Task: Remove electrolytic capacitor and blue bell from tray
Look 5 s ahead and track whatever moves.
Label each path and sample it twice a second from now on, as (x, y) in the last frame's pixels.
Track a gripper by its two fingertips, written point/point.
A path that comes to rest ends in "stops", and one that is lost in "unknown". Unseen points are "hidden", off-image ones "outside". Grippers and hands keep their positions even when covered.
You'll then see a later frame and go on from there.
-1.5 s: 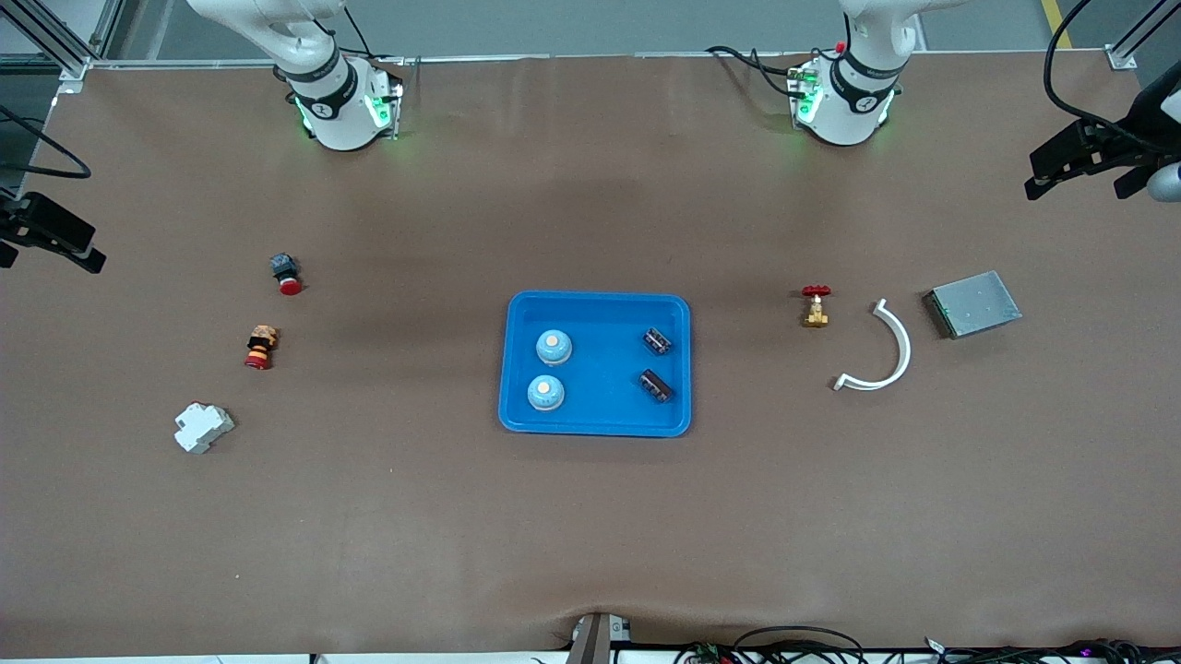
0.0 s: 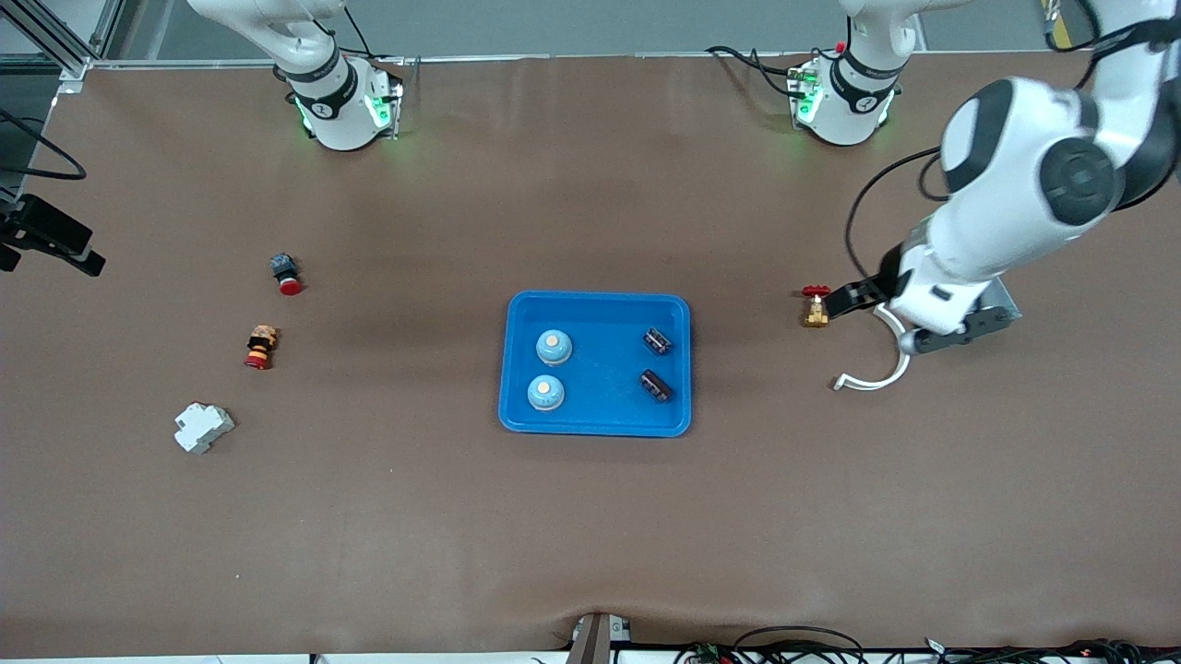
black electrolytic capacitor: (657, 341) (657, 341) (657, 341) (657, 341) (657, 341) (656, 355) (688, 376) (804, 386) (878, 371) (879, 355) (867, 346)
robot's left gripper: (828, 315)/(882, 297) (721, 341)/(756, 314) (676, 354)/(699, 330) (649, 352)/(670, 332) (650, 355)/(668, 336) (651, 351)/(663, 338) (684, 385)/(696, 372) (805, 387)/(819, 373) (882, 368)/(896, 355) (877, 351)/(891, 340) (860, 349)/(880, 333)
robot's right gripper: (21, 266)/(100, 270) (68, 270)/(141, 273) (237, 258)/(303, 272) (440, 261)/(499, 281) (535, 311)/(586, 329) (530, 322)/(578, 338) (530, 343)/(576, 359) (526, 349)/(571, 364) (530, 344)/(574, 358) (535, 343)/(574, 355) (542, 348)/(572, 358)

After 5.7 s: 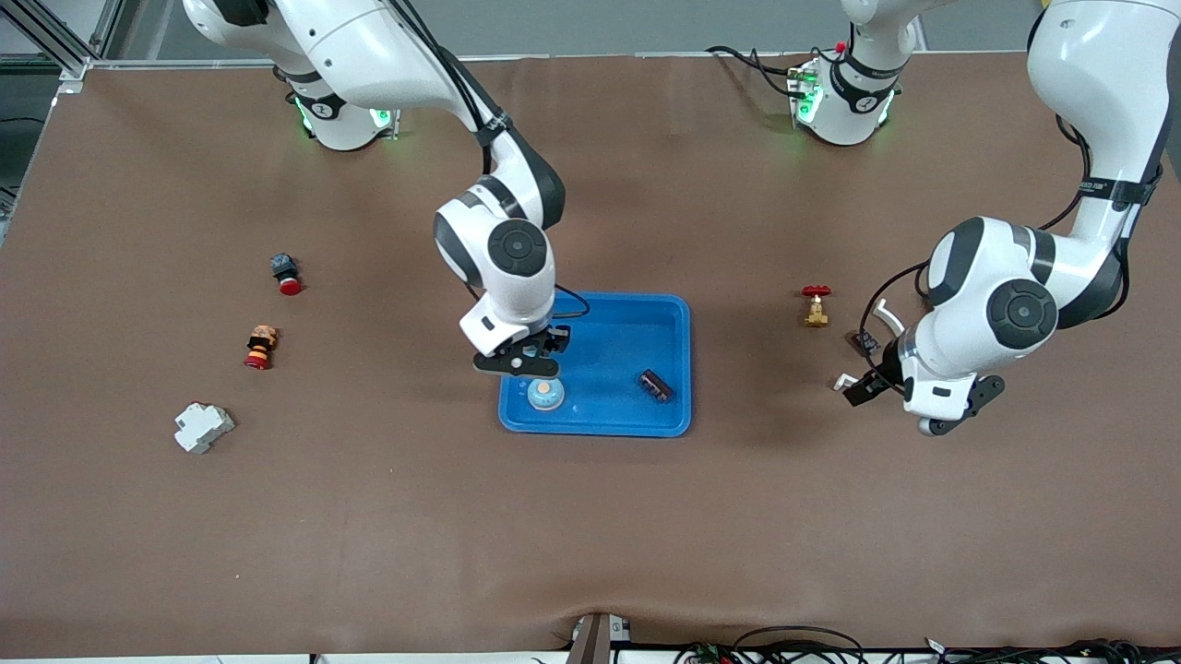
blue bell: hidden hidden hidden (292, 350) (300, 355) (310, 363) (314, 364) (316, 363) hidden (316, 363) (316, 363)
black electrolytic capacitor: (655, 386) (655, 386) (655, 386) hidden hidden hidden hidden (672, 409) (771, 426) (872, 433) (894, 427)
robot's left gripper: (852, 394)/(893, 364) (777, 414)/(816, 379) (680, 405)/(714, 367) (649, 403)/(674, 372) (640, 397)/(661, 371) (646, 390)/(656, 378) (645, 398)/(654, 386) (682, 406)/(692, 394) (779, 425)/(792, 412) (870, 422)/(882, 410) (914, 416)/(927, 405)
robot's right gripper: (509, 350)/(543, 354) (448, 358)/(484, 356) (365, 358)/(403, 351) (285, 352)/(321, 340) (277, 358)/(312, 346) (293, 374)/(325, 362) (295, 374)/(327, 364) (295, 375)/(341, 359) (314, 365)/(362, 356) (437, 335)/(484, 343) (516, 341)/(562, 354)

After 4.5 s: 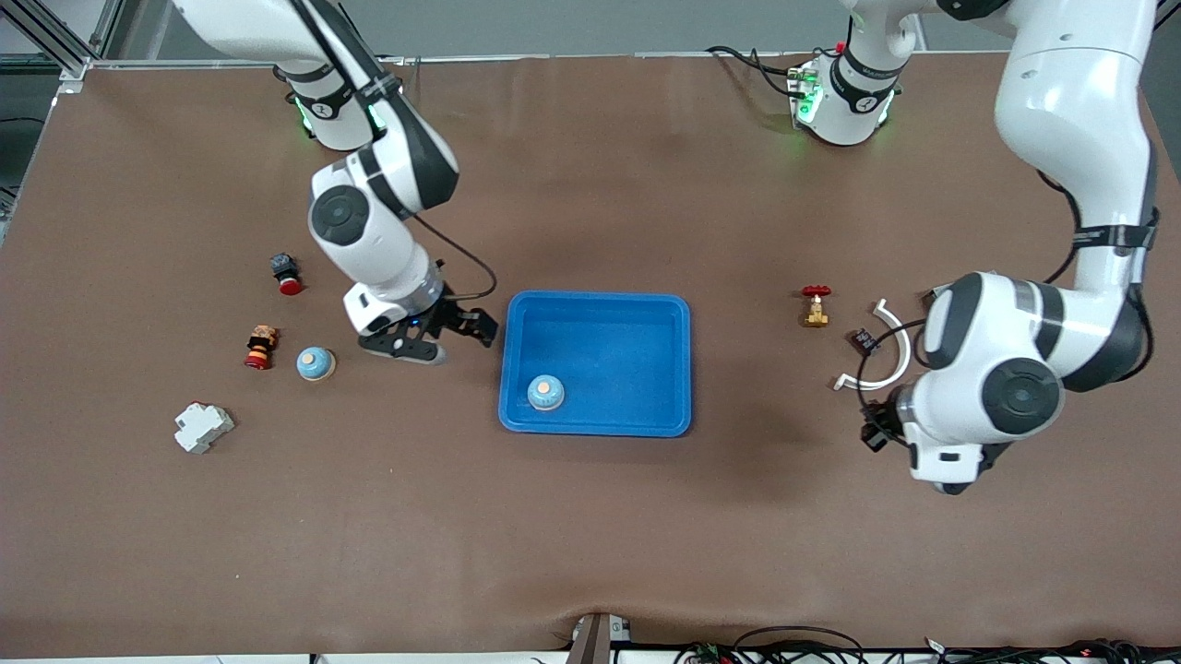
blue bell: (544, 393) (544, 393) (544, 393) (544, 393) (544, 393) (544, 393) (529, 399) (468, 420) (399, 426) (358, 419) (326, 413)
black electrolytic capacitor: (875, 433) (895, 427) (915, 421) stops
robot's left gripper: (872, 422)/(885, 410) (914, 416)/(927, 406) (909, 420)/(921, 411) (907, 426)/(931, 408) (930, 433)/(975, 403) (942, 420)/(993, 392) (961, 378)/(1025, 354) (989, 331)/(1057, 310) (1008, 294)/(1079, 274) (1006, 288)/(1079, 270) (1022, 285)/(1096, 270)
robot's right gripper: (440, 335)/(487, 343) (517, 343)/(563, 355) (513, 376)/(559, 391) (517, 387)/(562, 402) (524, 389)/(568, 403) (533, 392)/(563, 401) (516, 389)/(548, 397) (447, 413)/(483, 412) (382, 429)/(418, 422) (308, 420)/(342, 409) (281, 416)/(314, 403)

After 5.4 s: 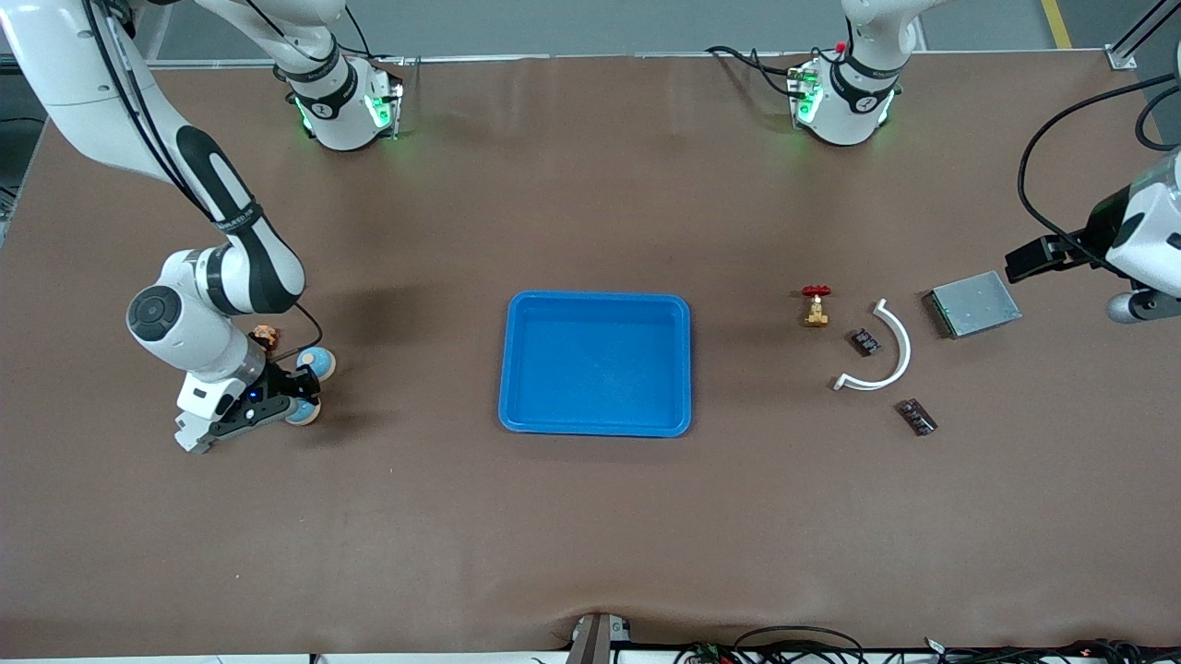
robot's left gripper: (1012, 277)/(1086, 263) (992, 256)/(1067, 243) (1005, 252)/(1082, 239) (1049, 248)/(1130, 235) (1055, 234)/(1136, 225) (1040, 227)/(1123, 222) (1025, 225)/(1108, 221) (1023, 228)/(1105, 224) (1016, 235)/(1098, 232) stops
robot's right gripper: (280, 415)/(312, 402) (283, 419)/(318, 405) (275, 420)/(322, 399) (276, 431)/(328, 413) (215, 406)/(277, 390) (133, 332)/(207, 323) (96, 284)/(175, 281) (57, 264)/(138, 267) (0, 248)/(86, 253) stops

